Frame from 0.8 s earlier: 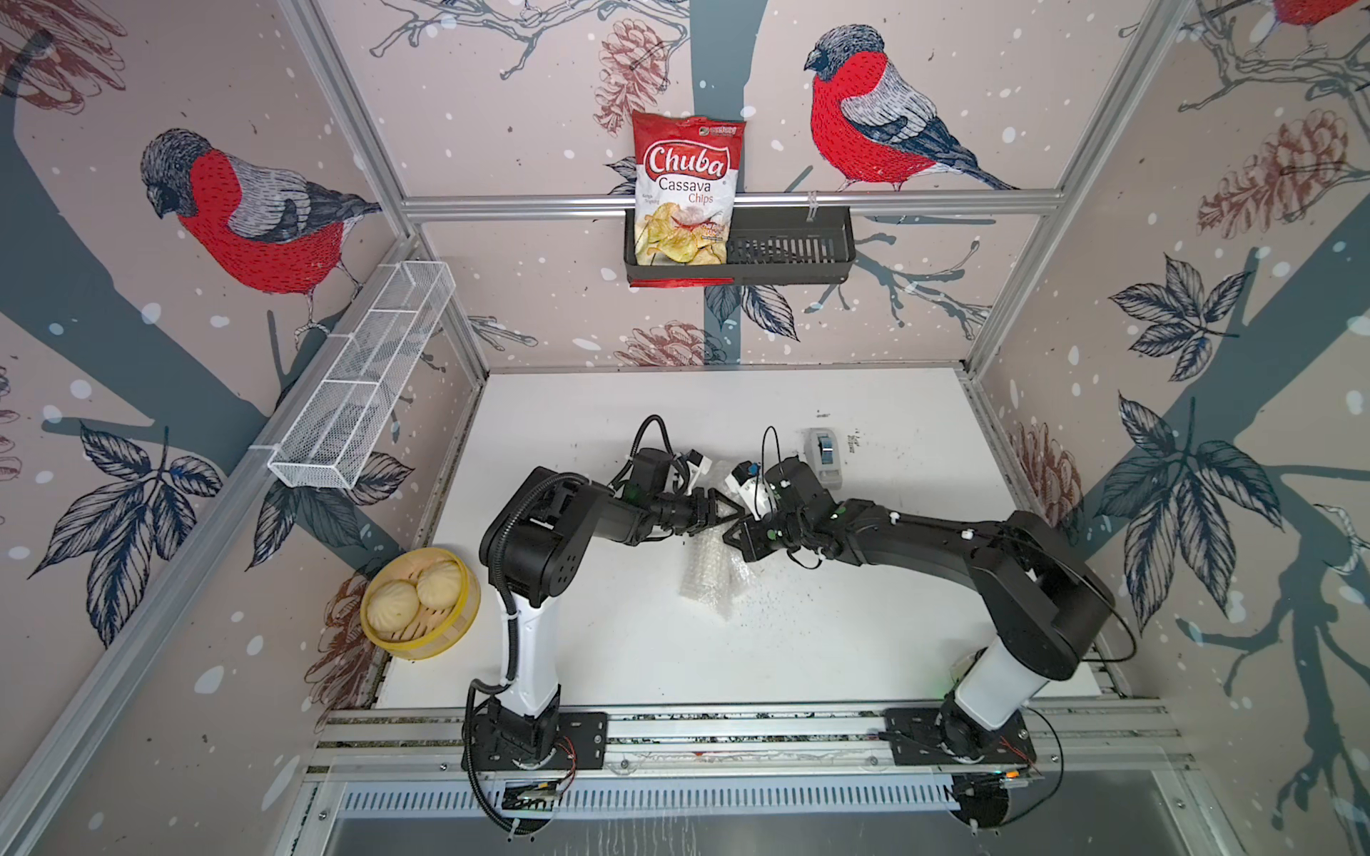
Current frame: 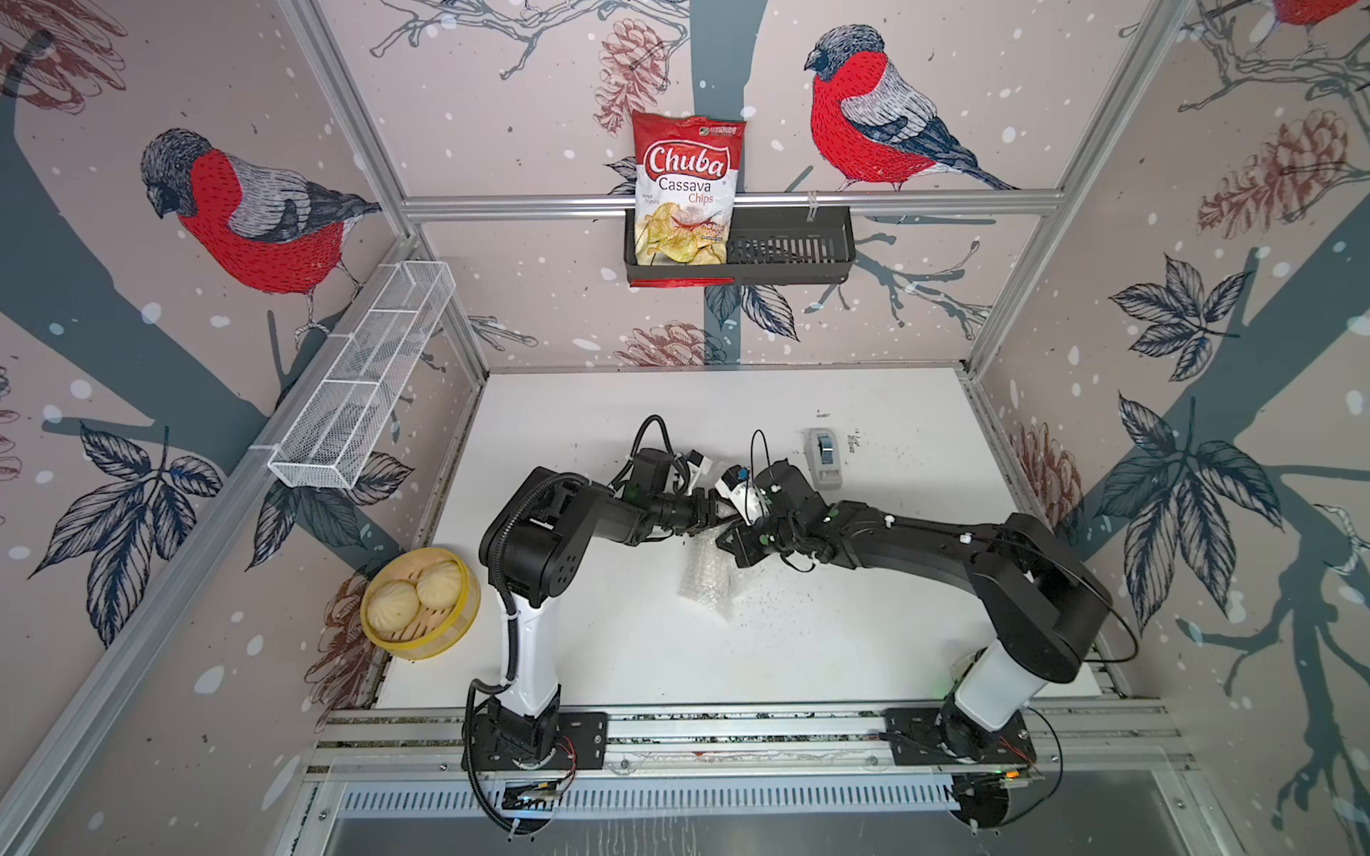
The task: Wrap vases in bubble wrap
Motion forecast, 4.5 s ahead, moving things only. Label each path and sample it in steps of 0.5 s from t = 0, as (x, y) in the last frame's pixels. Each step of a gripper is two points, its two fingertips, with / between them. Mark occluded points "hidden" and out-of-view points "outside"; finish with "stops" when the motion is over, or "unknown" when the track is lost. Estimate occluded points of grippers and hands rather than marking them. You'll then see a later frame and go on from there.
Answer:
bubble-wrapped vase: (711, 550) (711, 550) (713, 550) (709, 511) (710, 476) (713, 473) (709, 473) (687, 473) stops
robot's left gripper: (731, 521)/(745, 514) (731, 521)/(745, 514) (731, 520)/(745, 513) (713, 496)/(732, 487) (701, 463)/(725, 454) (687, 465)/(727, 450) (624, 409)/(679, 413) (530, 480)/(588, 475) (517, 496)/(571, 487) (518, 485)/(570, 474)
robot's right gripper: (717, 544)/(717, 544) (717, 543)/(718, 543) (723, 540)/(724, 540) (776, 512)/(778, 512) (806, 507)/(808, 506) (818, 497)/(820, 497) (899, 444)/(943, 465) (938, 463)/(992, 487) (933, 481)/(986, 504) (926, 472)/(980, 492)

